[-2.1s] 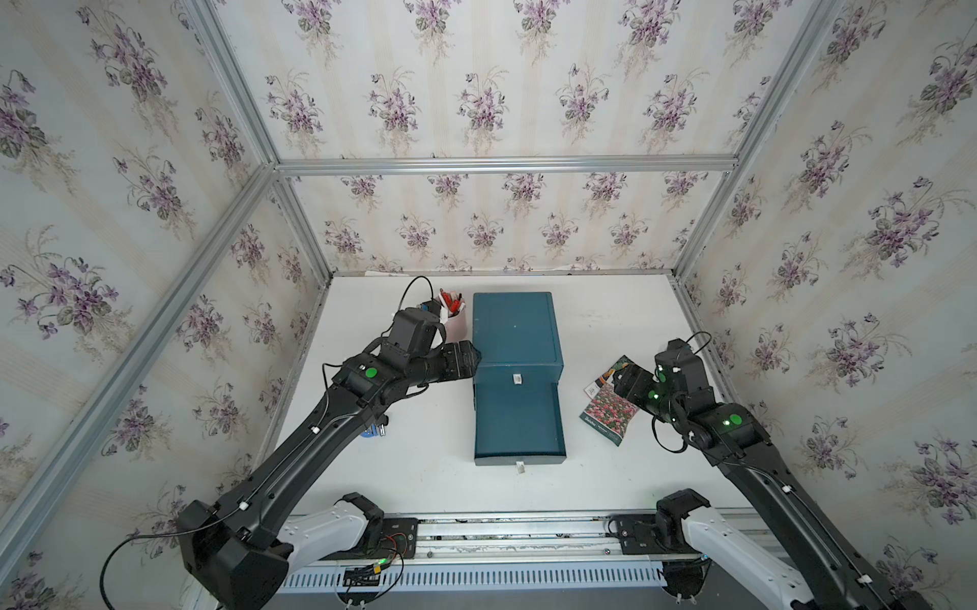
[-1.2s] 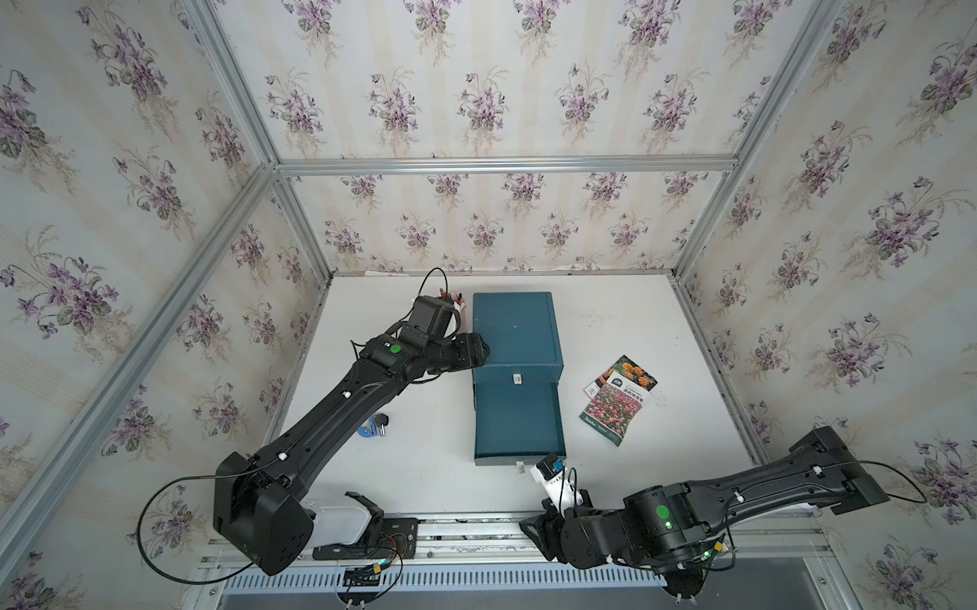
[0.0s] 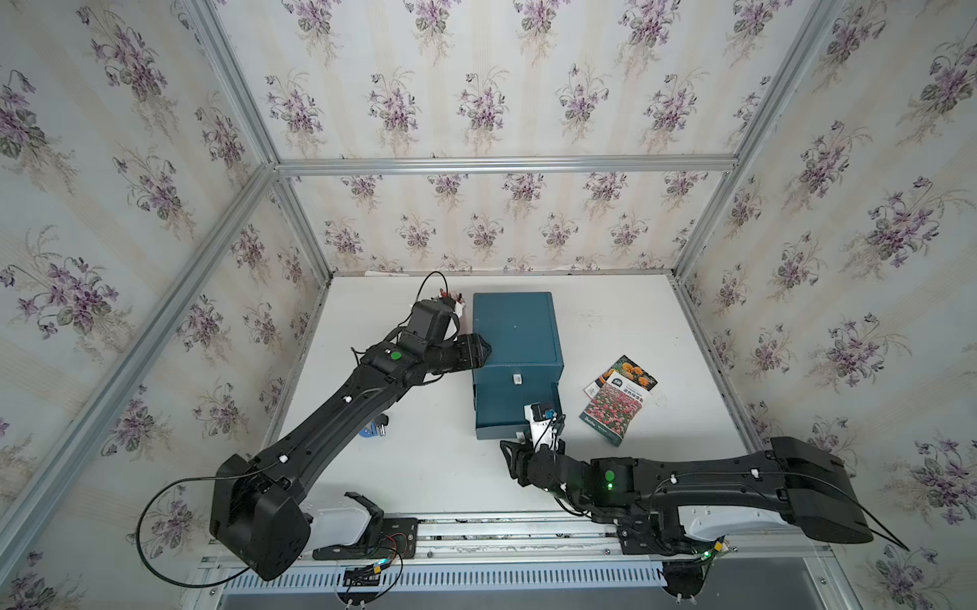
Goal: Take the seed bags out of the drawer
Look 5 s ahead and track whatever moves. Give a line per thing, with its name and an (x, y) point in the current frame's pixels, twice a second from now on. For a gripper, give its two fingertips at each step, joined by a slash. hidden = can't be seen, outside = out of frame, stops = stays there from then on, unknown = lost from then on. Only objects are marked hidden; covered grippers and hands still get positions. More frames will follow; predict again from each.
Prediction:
teal drawer: (518, 400) (516, 378) (516, 372) stops
teal drawer: hidden hidden (513, 381) (513, 381) (513, 381) (513, 381) (511, 379) (512, 383) (514, 409) (516, 429) (518, 435)
pink flower seed bag: hidden hidden hidden hidden hidden hidden hidden hidden (513, 404) (515, 425) (516, 432)
robot's right gripper: (501, 443)/(523, 437) (499, 412)/(523, 407) (499, 402)/(524, 397) (522, 399)/(548, 398) (522, 428)/(535, 432) (509, 416)/(517, 422) (512, 409)/(517, 413) (514, 410)/(515, 411) (518, 446)/(520, 446) (525, 475)/(527, 475) (515, 473)/(546, 467)

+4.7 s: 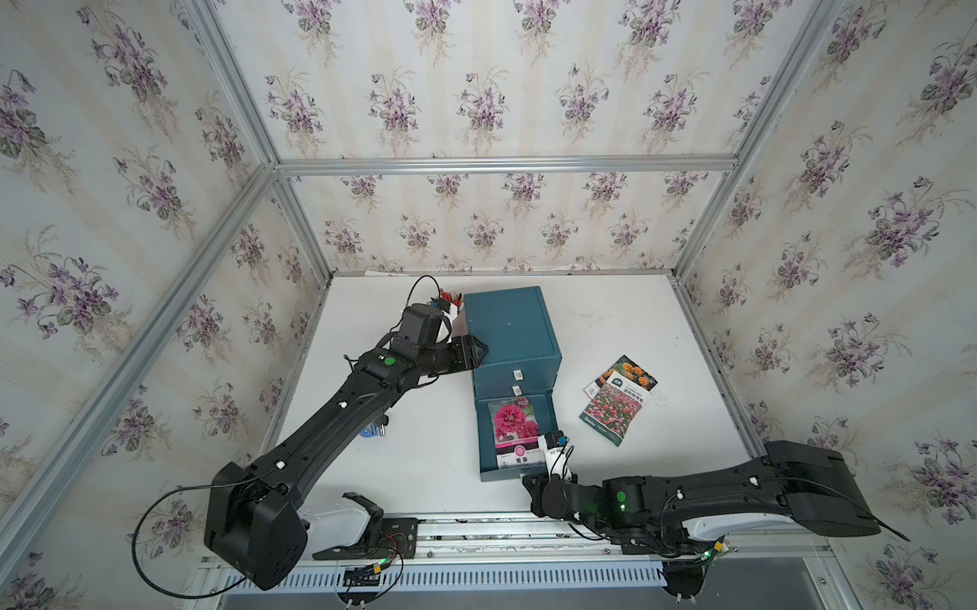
pink flower seed bag: (516, 432) (516, 432) (516, 432) (517, 433) (507, 436) (503, 437) (500, 439) (504, 436) (533, 426) (608, 395) (632, 401)
robot's right gripper: (523, 480)/(526, 480) (525, 445)/(557, 441) (517, 432)/(547, 427) (511, 435)/(543, 432) (508, 429)/(528, 429) (514, 432)/(516, 432) (509, 432)/(511, 432) (512, 422)/(513, 422) (544, 419)/(546, 419) (628, 382)/(630, 383) (651, 394)/(653, 395)

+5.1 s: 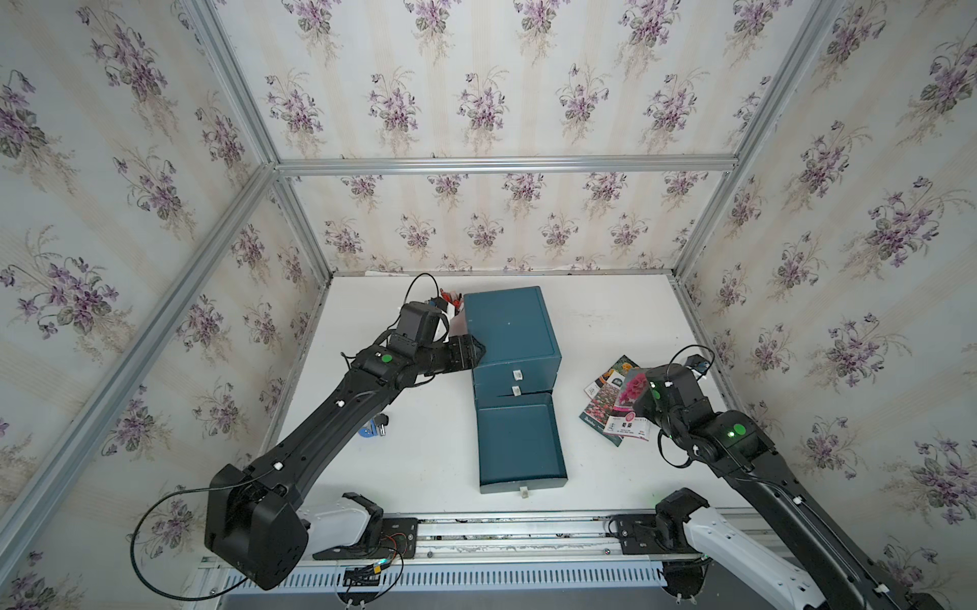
teal drawer: (521, 444) (521, 444) (521, 444) (521, 444) (521, 444) (521, 444) (521, 444) (519, 437) (519, 426) (519, 420) (519, 417)
pink flower seed bag: (633, 404) (626, 413) (619, 419) stops
robot's right gripper: (649, 396)/(651, 397) (642, 407)/(644, 408) (638, 414)/(641, 417) (629, 401)/(649, 416) (564, 429)/(589, 428) (536, 527)/(556, 510) (522, 516)/(545, 503) (515, 491)/(533, 484) (515, 467)/(531, 462) (508, 460)/(530, 453) (513, 455)/(539, 450)

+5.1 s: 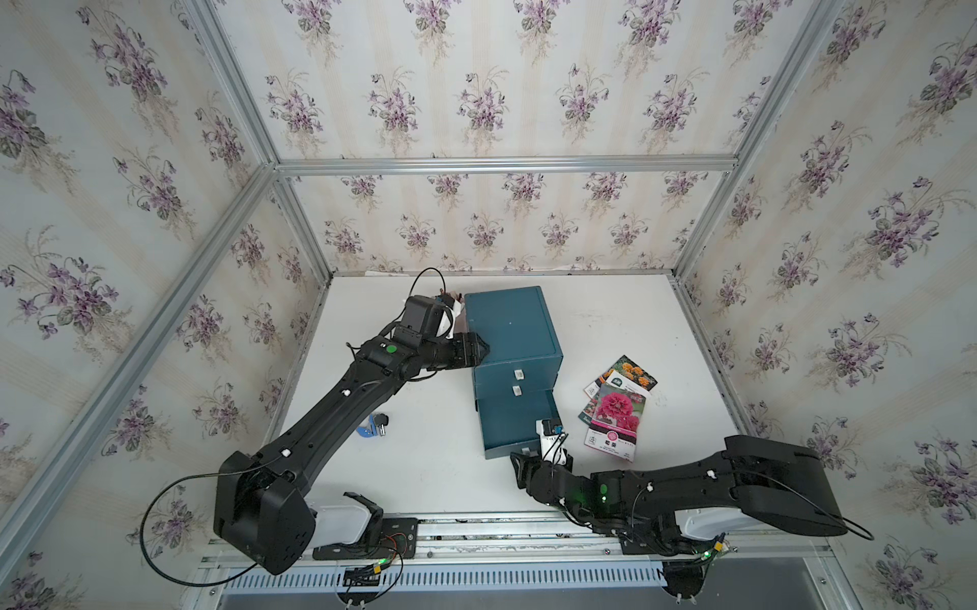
teal drawer: (519, 416) (516, 404) (513, 391) (511, 380) stops
robot's left gripper: (464, 356)/(488, 350) (468, 353)/(491, 349) (473, 349)/(490, 347) (472, 348)/(489, 347) (473, 348)/(489, 347) (461, 350)/(486, 350) (376, 292)/(425, 294) (309, 388)/(348, 370) (333, 370)/(370, 356) (364, 360)/(400, 357) (364, 356)/(401, 353)
robot's right gripper: (512, 455)/(537, 450) (503, 446)/(529, 437) (487, 428)/(513, 417) (500, 414)/(526, 406) (494, 407)/(521, 398) (515, 407)/(555, 395) (601, 339)/(645, 349) (664, 368)/(701, 393) (638, 352)/(677, 364) (630, 345)/(668, 353) (629, 345)/(668, 353)

